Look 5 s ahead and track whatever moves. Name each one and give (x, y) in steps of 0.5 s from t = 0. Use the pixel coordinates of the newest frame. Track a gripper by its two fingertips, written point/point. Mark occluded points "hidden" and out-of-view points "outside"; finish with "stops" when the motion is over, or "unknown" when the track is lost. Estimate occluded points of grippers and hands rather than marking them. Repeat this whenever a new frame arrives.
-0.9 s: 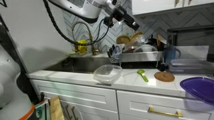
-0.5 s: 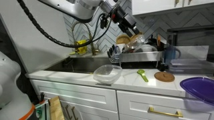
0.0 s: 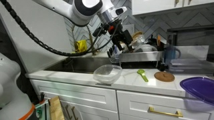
clear plastic container: (108, 74) (108, 74) (108, 74) (108, 74) (109, 73) (114, 67) (114, 47) (116, 40) (117, 36) (120, 33) (123, 32)
gripper: (132, 50)/(122, 50) (123, 63)/(113, 62) (121, 72)/(111, 69) (119, 78)/(112, 76) (119, 78)/(117, 77) (123, 69)/(122, 69) (127, 41)/(126, 42) (129, 29)/(128, 30) (128, 24)/(127, 25) (128, 24)/(127, 25) (129, 28)/(128, 29)

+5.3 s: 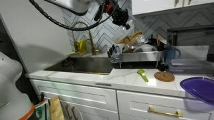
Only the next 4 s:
clear plastic container: (123, 32) (127, 33) (130, 33) (131, 34) (129, 39) (123, 44) (121, 45) stops
gripper: (129, 28)/(129, 29) (132, 30)/(132, 30) (135, 31)/(135, 31) (136, 30)/(136, 31) (138, 30)/(135, 32) (139, 24)/(132, 30) (138, 25)/(131, 31) (129, 20)/(124, 25) (123, 10)/(118, 14)

